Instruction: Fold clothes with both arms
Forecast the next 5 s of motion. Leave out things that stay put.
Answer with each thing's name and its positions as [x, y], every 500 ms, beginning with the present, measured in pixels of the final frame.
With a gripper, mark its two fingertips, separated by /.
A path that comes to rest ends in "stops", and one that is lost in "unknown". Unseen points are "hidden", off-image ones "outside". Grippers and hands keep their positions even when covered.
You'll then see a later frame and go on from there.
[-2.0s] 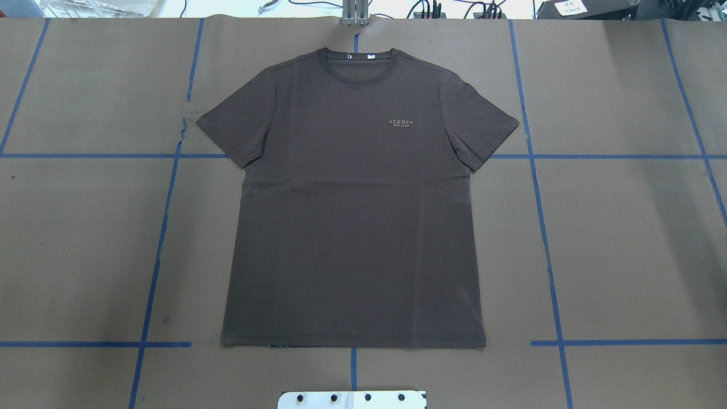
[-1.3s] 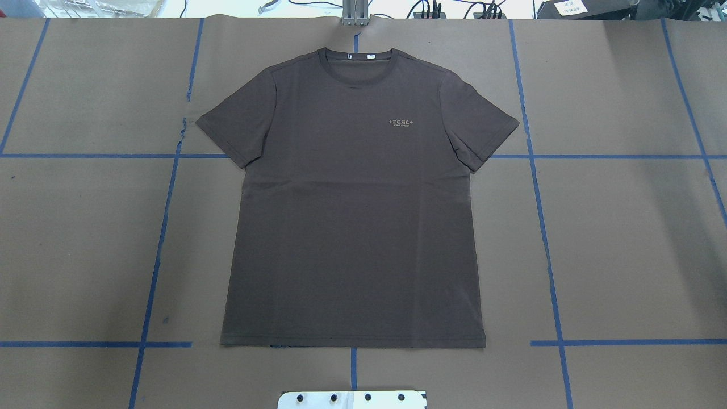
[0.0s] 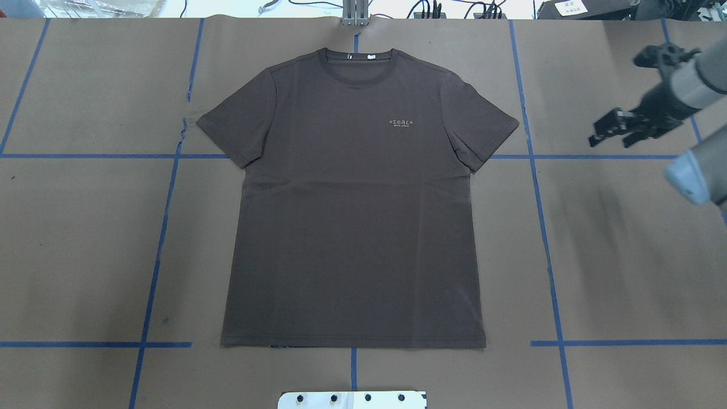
robot's left gripper: outside outside outside outside outside outside outside outside outside outside [110, 129]/[147, 123]
robot's right gripper: [593, 143]/[627, 144] [519, 125]/[550, 128] [501, 122]/[530, 126] [501, 120]/[524, 124] [510, 122]/[513, 123] [495, 116]/[496, 116] [435, 111]/[435, 111] [422, 106]/[423, 106] [413, 89]/[440, 98] [443, 89]/[478, 104] [479, 102]/[514, 117]

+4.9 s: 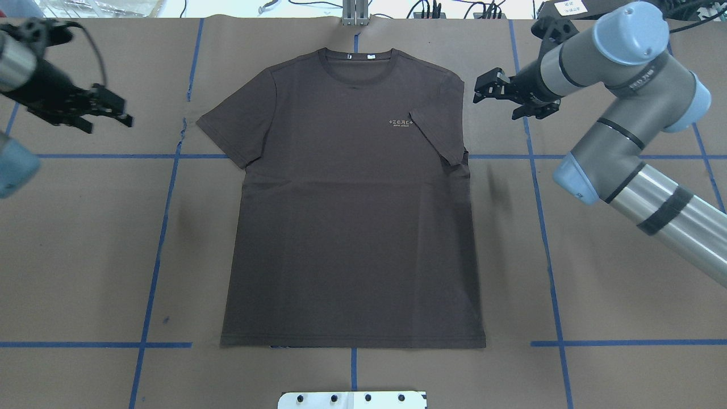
robot's left gripper: [93, 130]/[130, 124] [154, 123]/[189, 117] [177, 125]/[209, 121] [186, 128]/[214, 126] [191, 126]/[212, 124] [205, 123]/[205, 123] [219, 113]/[220, 113] [260, 109]/[260, 109] [281, 108]/[281, 108] [289, 111]/[290, 111] [285, 115]/[308, 110]

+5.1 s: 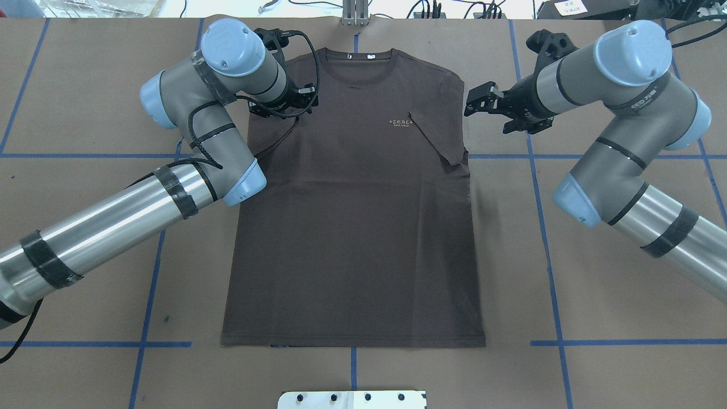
robot's left gripper: [286, 116]/[310, 111] [290, 153]/[316, 146] [279, 166]/[306, 159] [278, 167]/[305, 160] [274, 169]/[302, 162] [272, 169]/[300, 162] [272, 169]/[300, 162] [252, 202]/[282, 192] [225, 295]/[256, 283] [224, 337]/[254, 326] [211, 350]/[241, 340]
robot's right gripper: [463, 116]/[499, 132] [423, 193]/[461, 211] [448, 274]/[485, 296] [458, 316]/[490, 339] [462, 327]/[490, 347] [470, 331]/[492, 347] [479, 339]/[480, 339] stops

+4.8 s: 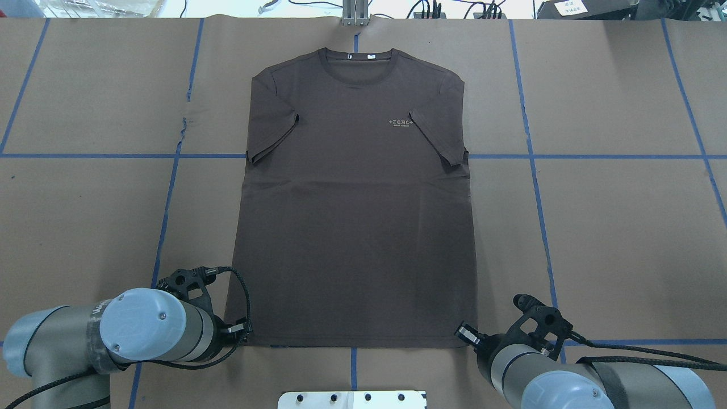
dark brown T-shirt: [356, 206] [356, 206] [356, 206] [356, 206] [356, 206] [356, 207] [356, 220] [358, 236] [357, 204] [356, 183] [354, 171]
robot's left gripper: [216, 347]/[246, 336] [210, 353]/[240, 343] [213, 353]/[242, 343] [215, 349]/[241, 340] [219, 347]/[237, 342] [237, 341]/[237, 341] [239, 358]/[240, 358] [230, 382]/[231, 381] [247, 258]/[248, 258] [242, 166]/[243, 166] [239, 114]/[240, 114]
robot's right gripper: [474, 337]/[475, 337] [474, 337]/[475, 338] [474, 337]/[475, 338] [475, 338]/[476, 338] [476, 338]/[477, 338] [476, 338]/[476, 338] [479, 357]/[480, 358] [494, 357]/[495, 358] [465, 255]/[466, 255] [467, 167]/[468, 168] [463, 116]/[464, 116]

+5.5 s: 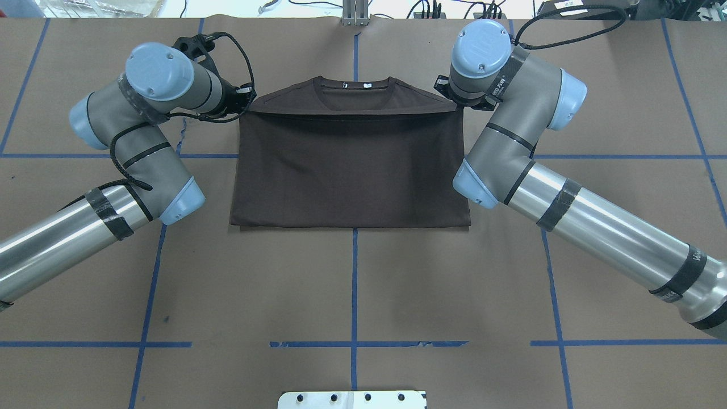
robot's left gripper: [242, 110]/[243, 110] [245, 111]/[248, 110] [235, 110]/[251, 103] [228, 110]/[244, 102] [241, 118]/[259, 110] [248, 125]/[266, 117] [249, 129]/[267, 120] [249, 131]/[267, 122] stops
robot's right gripper: [461, 104]/[462, 105] [456, 105]/[459, 106] [448, 107]/[465, 113] [457, 162]/[480, 173] [456, 196]/[479, 212] [456, 213]/[477, 228] [461, 217]/[481, 232] [468, 223]/[475, 227] [470, 224]/[470, 224] [471, 223]/[471, 223] [473, 230]/[473, 230]

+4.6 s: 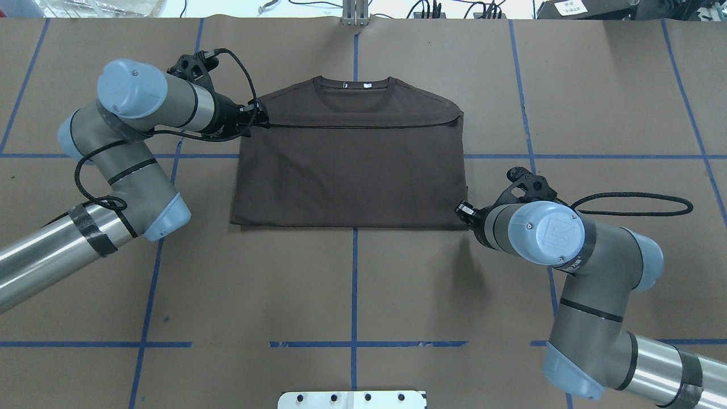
dark brown T-shirt: [352, 159] [352, 159] [352, 159] [352, 159] [352, 159] [352, 159] [352, 160] [351, 161] [373, 193] [406, 252] [423, 294]
robot's right gripper: [472, 224]/[472, 224] [474, 231]/[474, 232] [467, 220]/[486, 235] [466, 218]/[486, 233] [455, 209]/[474, 223] [459, 210]/[477, 224] [459, 213]/[475, 226] [463, 224]/[464, 224] [474, 250]/[475, 251] [503, 356]/[504, 357] outside

